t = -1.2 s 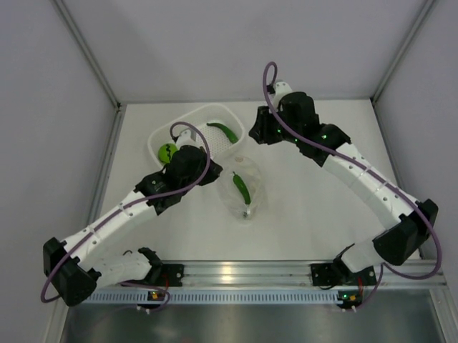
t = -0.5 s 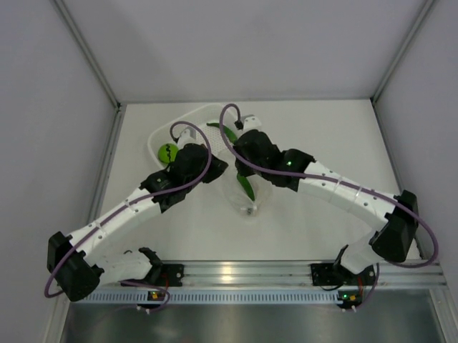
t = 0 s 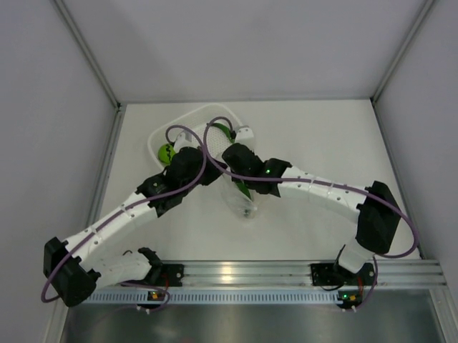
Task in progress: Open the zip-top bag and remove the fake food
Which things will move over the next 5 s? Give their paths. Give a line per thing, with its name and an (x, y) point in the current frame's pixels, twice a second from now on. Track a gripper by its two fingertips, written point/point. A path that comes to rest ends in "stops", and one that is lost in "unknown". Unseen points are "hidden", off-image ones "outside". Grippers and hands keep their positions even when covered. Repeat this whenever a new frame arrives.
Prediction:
green chili pepper: (243, 186) (244, 187) hidden hidden hidden (242, 177) (242, 177) (244, 179) (248, 180) (246, 180) (245, 168)
clear zip-top bag: (243, 186) (244, 187) (245, 187) (244, 186) (244, 186) (247, 185) (248, 189) (250, 192) (251, 194) (252, 199) (254, 201)
robot's left gripper: (225, 166)/(225, 166) (225, 167)/(225, 167) (225, 169)/(225, 169) (226, 172)/(226, 172) (226, 173)/(226, 173) (225, 171)/(225, 171) (229, 167)/(229, 167) (238, 174)/(238, 174) (224, 169)/(225, 169) (221, 166)/(221, 166) (229, 171)/(229, 171)
robot's right gripper: (235, 169)/(237, 168) (238, 184)/(242, 182) (239, 187)/(248, 183) (242, 191)/(252, 187) (245, 191)/(249, 190) (244, 183)/(249, 181) (244, 184)/(249, 181) (244, 181)/(249, 178) (252, 185)/(256, 183) (247, 187)/(252, 184) (245, 175)/(250, 172)

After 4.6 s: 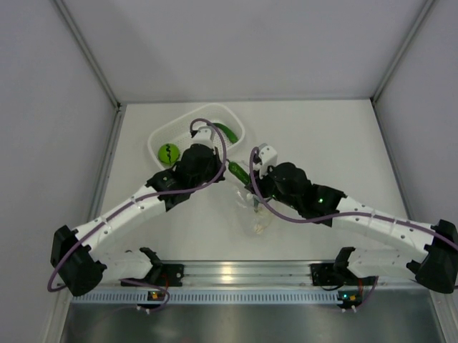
green chili pepper: (245, 179) (245, 164) (249, 118) (235, 106) (223, 108) (218, 133) (215, 135) stops
clear zip-top bag: (252, 201) (255, 201) (263, 185) (240, 192) (218, 196) (209, 191) (230, 179) (267, 163) (306, 140) (319, 145) (332, 157)
robot's left gripper: (223, 167)/(223, 167) (232, 173)/(232, 173) (224, 178)/(224, 178) (214, 179)/(214, 179) (195, 180)/(195, 180) (189, 175)/(189, 175) (209, 155)/(209, 156) (264, 137)/(265, 137) (288, 129)/(312, 136) (247, 126)/(276, 133) (171, 157)/(198, 154)
robot's right gripper: (246, 186)/(251, 182) (244, 167)/(249, 165) (244, 123)/(249, 122) (243, 105)/(248, 105) (218, 111)/(223, 111) (209, 127)/(224, 122) (286, 108)/(310, 108) (330, 148)/(359, 151) (350, 156)/(381, 162) (346, 156)/(380, 162) (330, 171)/(361, 174)

